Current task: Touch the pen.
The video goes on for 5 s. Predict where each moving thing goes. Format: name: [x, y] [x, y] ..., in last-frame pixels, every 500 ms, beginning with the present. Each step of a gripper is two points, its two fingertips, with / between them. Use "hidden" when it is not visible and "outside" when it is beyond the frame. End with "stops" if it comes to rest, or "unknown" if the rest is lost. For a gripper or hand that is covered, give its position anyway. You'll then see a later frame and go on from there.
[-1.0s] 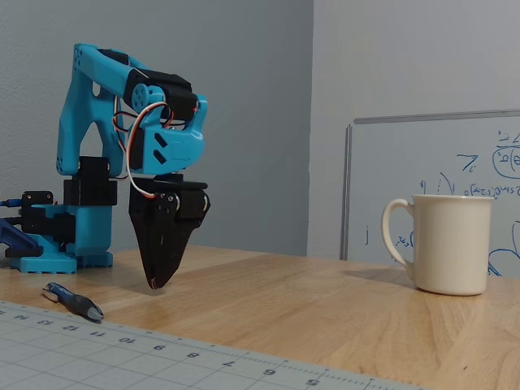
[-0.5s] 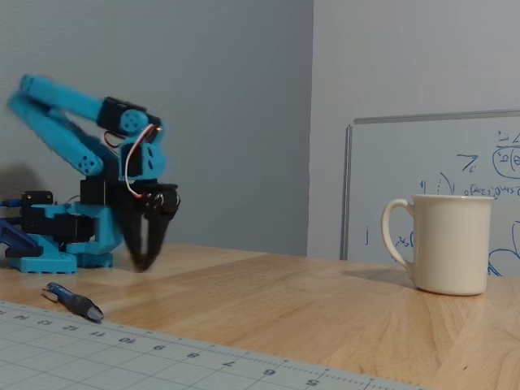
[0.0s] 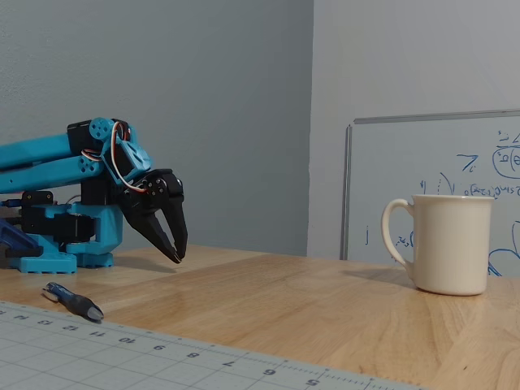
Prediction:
black robot gripper: [178, 262]/[182, 258] [178, 262]/[182, 258] [182, 251]/[186, 247] [189, 200]/[193, 195] [152, 197]/[155, 194] [127, 270]/[130, 270] [104, 289]/[106, 290] [94, 296]/[96, 297] [89, 298]/[92, 300] [89, 298]/[92, 301] [88, 296]/[89, 297]

